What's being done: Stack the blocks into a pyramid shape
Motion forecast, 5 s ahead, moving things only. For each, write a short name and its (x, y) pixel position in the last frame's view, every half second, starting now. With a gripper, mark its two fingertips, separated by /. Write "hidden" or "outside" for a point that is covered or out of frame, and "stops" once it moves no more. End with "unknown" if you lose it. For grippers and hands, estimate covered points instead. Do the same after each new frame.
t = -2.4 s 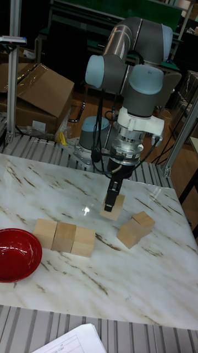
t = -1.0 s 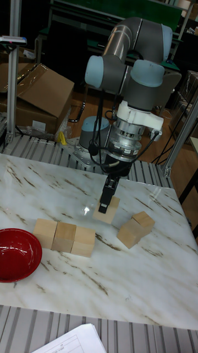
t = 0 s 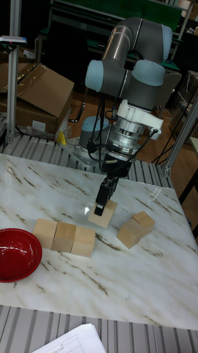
light wooden cube: (103, 212) (101, 210) (99, 207) (97, 204) (95, 201) (93, 198) (88, 202) (84, 205) (82, 206) (80, 207) (78, 207)
black two-finger gripper: (98, 215)/(106, 205) (96, 212)/(105, 202) (94, 210)/(103, 200) (91, 208)/(100, 197) (89, 206)/(97, 195) (87, 204)/(94, 192) (82, 208)/(90, 196) (79, 210)/(87, 199) (76, 211)/(85, 200) (73, 211)/(84, 201) (70, 211)/(82, 201)

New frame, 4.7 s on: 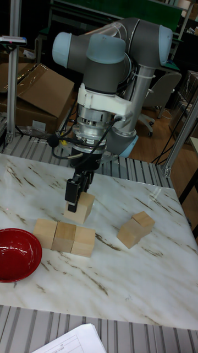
light wooden cube: (79, 207) (78, 208) (68, 205) (67, 206) (68, 208) (67, 210) (62, 210) (57, 211) (56, 211) (56, 212) (55, 213)
black two-finger gripper: (72, 212)/(83, 201) (70, 211)/(82, 201) (60, 209)/(72, 199) (59, 211)/(71, 200) (60, 213)/(72, 202) (60, 215)/(70, 204) (56, 216)/(64, 204) (53, 217)/(58, 205) (52, 218)/(57, 205) (52, 219)/(56, 206) (51, 221)/(55, 208)

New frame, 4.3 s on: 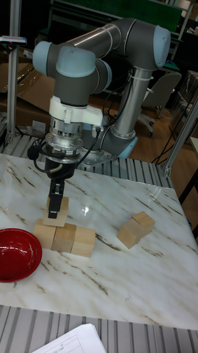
light wooden cube: (56, 211) (55, 213) (54, 214) (53, 216) (54, 218) (54, 220) (55, 221) (56, 222) (56, 222) stops
black two-finger gripper: (53, 218)/(57, 205) (51, 220)/(56, 207) (50, 222)/(54, 209) (49, 224)/(54, 211) (49, 226)/(54, 213) (49, 227)/(54, 214) (50, 228)/(55, 215) (51, 229)/(56, 216) (52, 229)/(57, 217) stops

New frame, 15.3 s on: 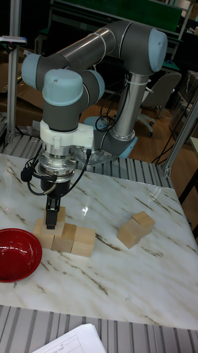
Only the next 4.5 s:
black two-finger gripper: (50, 229)/(54, 216) (50, 228)/(54, 215) (50, 227)/(54, 215) (50, 228)/(54, 215) (51, 228)/(55, 216) (52, 229)/(56, 217) (52, 230)/(56, 217) (53, 230)/(57, 217) (53, 230)/(57, 215) (53, 231)/(57, 212)

